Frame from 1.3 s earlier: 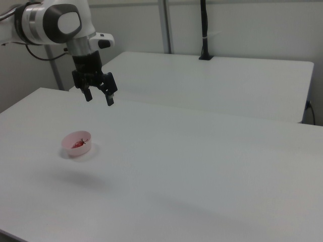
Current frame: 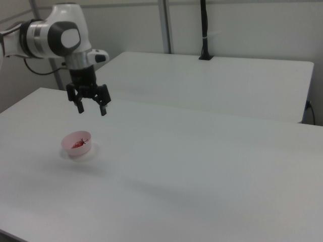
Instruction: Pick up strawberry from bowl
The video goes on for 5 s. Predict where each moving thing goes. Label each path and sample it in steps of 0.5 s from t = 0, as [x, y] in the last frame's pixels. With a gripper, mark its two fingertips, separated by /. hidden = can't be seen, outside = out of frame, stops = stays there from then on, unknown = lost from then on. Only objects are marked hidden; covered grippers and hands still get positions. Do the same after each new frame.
gripper: [104, 115]/[83, 113] [83, 124]/[65, 122] [87, 135]/[72, 133] [83, 143]/[69, 142] [85, 147]/[70, 145] [85, 148]/[74, 147] [85, 145]/[76, 144] [86, 144]/[75, 144] [88, 146]/[68, 147] [84, 149]/[73, 149] [83, 148]/[74, 149]

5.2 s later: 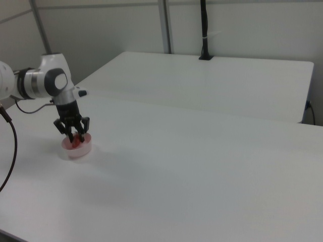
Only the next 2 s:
red strawberry: [76, 140] [95, 151] [114, 162] [131, 171] [132, 171]
gripper: [83, 143]/[74, 143] [89, 123]/[79, 123] [133, 154]/[122, 154] [139, 172]/[124, 172] [130, 125]/[108, 124]

